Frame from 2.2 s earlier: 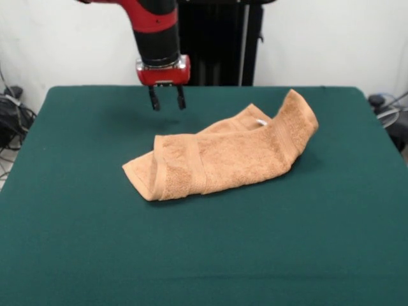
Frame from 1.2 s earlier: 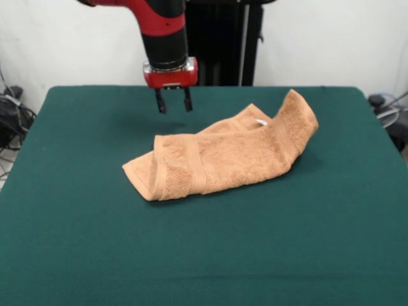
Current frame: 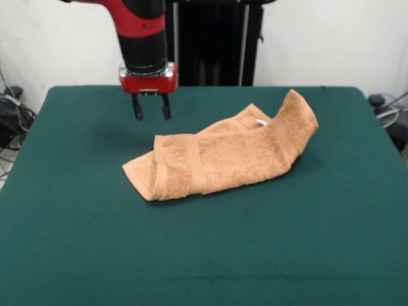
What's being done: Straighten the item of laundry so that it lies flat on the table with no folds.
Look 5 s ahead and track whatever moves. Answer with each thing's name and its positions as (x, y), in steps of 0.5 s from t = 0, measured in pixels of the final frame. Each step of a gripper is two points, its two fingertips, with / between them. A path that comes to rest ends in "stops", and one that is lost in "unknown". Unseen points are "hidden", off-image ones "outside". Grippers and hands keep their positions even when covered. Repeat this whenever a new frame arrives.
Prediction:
gripper: (165, 120)/(145, 121) (155, 142)/(135, 143) (168, 148)/(147, 149) (175, 148)/(155, 149) (173, 149)/(151, 150) (171, 149)/(150, 150) (175, 143)/(155, 144) (186, 129)/(167, 130) (191, 133)/(172, 134) (191, 132)/(172, 134) (189, 131)/(169, 132)

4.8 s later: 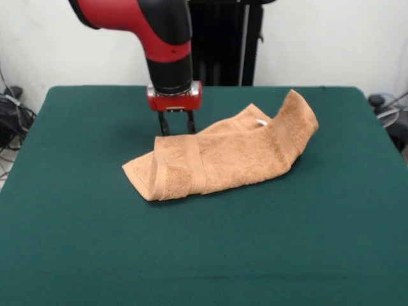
gripper: (191, 132)/(172, 133) (181, 128)/(162, 129) (177, 127)/(157, 128) (178, 137)/(158, 137) (177, 140)/(157, 141) (176, 147)/(156, 148) (174, 147)/(169, 148) (172, 147)/(171, 147) (172, 147)/(171, 147) (168, 145)/(167, 145) (165, 141)/(164, 141)

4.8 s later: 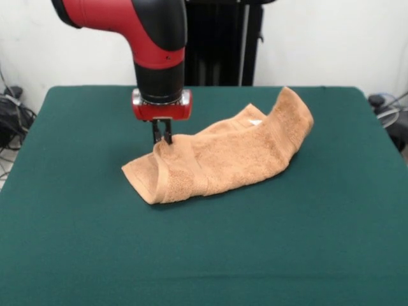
orange towel: (223, 153) (220, 152) (216, 151) (214, 151) (214, 152) (214, 153) (214, 154) (215, 154) (215, 155) (214, 158) (215, 161)
gripper: (166, 143)/(165, 143) (164, 136)/(163, 136) (161, 128)/(160, 128) (164, 118)/(163, 118) (181, 125)/(181, 125) (190, 132)/(190, 132) (195, 136)/(194, 136) (196, 135)/(196, 135) (204, 138)/(203, 138) (205, 155)/(204, 155) (217, 181)/(216, 181)

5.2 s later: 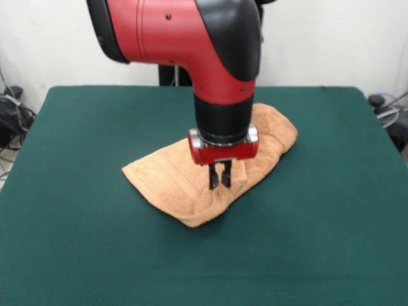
orange towel: (215, 162) (217, 170) (230, 178) (237, 185) stops
gripper: (224, 191)/(223, 191) (231, 215)/(231, 215) (235, 235)/(235, 235) (232, 249)/(231, 249) (244, 256)/(217, 261) (244, 262)/(217, 267) (249, 245)/(218, 250) (258, 199)/(223, 203) (264, 162)/(229, 165) (261, 148)/(228, 152) (253, 142)/(222, 145)

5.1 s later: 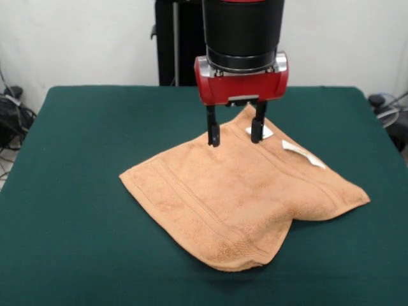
gripper: (253, 141)/(222, 145) (251, 139)/(221, 142) (244, 146)/(215, 149) (242, 163)/(213, 166) (241, 183)/(214, 186) (243, 189)/(217, 192) (234, 194)/(209, 197) (211, 203)/(185, 204) (213, 199)/(189, 200) (210, 193)/(187, 194) (210, 184)/(188, 185)

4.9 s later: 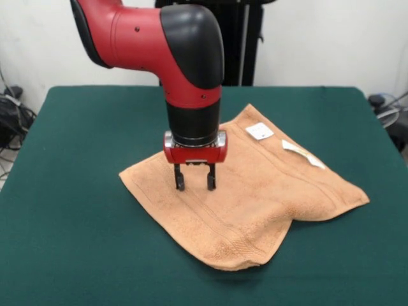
gripper: (210, 187)/(187, 188) (215, 170)/(193, 171) (214, 153)/(192, 155) (208, 156)/(187, 157) (207, 157)/(187, 158) (207, 157)/(186, 158) (207, 157)/(187, 158) (207, 156)/(187, 158) (207, 156)/(186, 157) stops

